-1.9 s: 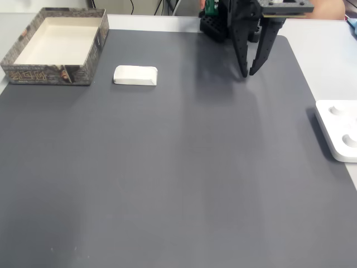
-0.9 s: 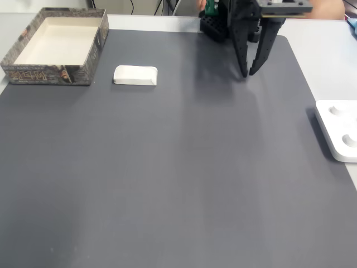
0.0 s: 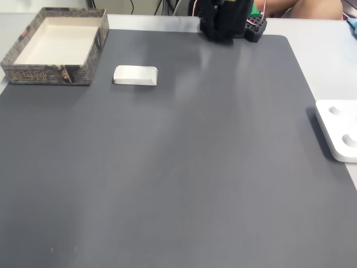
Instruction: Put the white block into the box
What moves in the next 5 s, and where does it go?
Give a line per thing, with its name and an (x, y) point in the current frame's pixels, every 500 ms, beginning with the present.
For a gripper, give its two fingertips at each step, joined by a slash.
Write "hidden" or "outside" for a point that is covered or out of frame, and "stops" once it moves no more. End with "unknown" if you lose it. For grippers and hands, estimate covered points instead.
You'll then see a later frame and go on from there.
black robot gripper: (216, 28)/(222, 27) (166, 34)/(172, 33) (124, 46)/(130, 46) (127, 56)/(133, 55) (129, 62)/(134, 61) (131, 65)/(135, 63) (132, 69)/(136, 65) (134, 67)/(137, 59) (132, 66)/(139, 48) (125, 66)/(135, 46) (124, 67)/(135, 47)

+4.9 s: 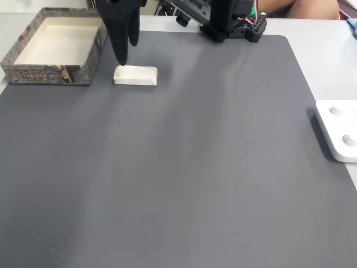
white block: (136, 75) (136, 75) (136, 75) (136, 75) (136, 75) (133, 81) (136, 80) (128, 39) (96, 12) (67, 17) (58, 32)
black robot gripper: (123, 65)/(134, 46) (127, 73)/(137, 52) (131, 80)/(141, 57) (132, 85)/(142, 62) (130, 88)/(140, 65) (129, 89)/(137, 73) (132, 87)/(141, 71) (116, 43)/(135, 33) (82, 11)/(106, 10) (55, 13)/(80, 17) (49, 28)/(72, 33)

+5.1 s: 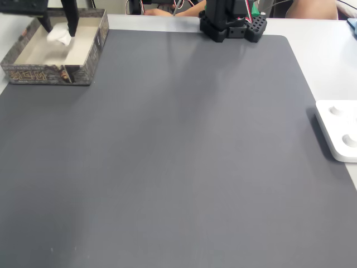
white block: (59, 35) (57, 41) (55, 41) (54, 47) (54, 51) stops
black robot gripper: (50, 32)/(73, 36) (48, 38)/(70, 42) (45, 39)/(68, 43) (43, 43)/(71, 47) (31, 19)/(69, 27) outside outside outside outside outside (258, 71)/(264, 68)

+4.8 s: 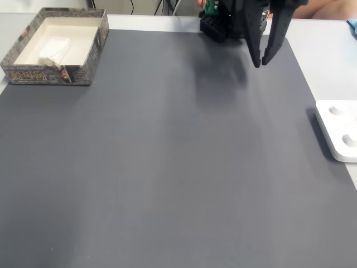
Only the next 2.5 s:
black robot gripper: (257, 68)/(263, 65) (259, 75)/(265, 72) (256, 77)/(262, 74) (253, 77)/(259, 74) (250, 77)/(256, 75) (250, 77)/(256, 75)

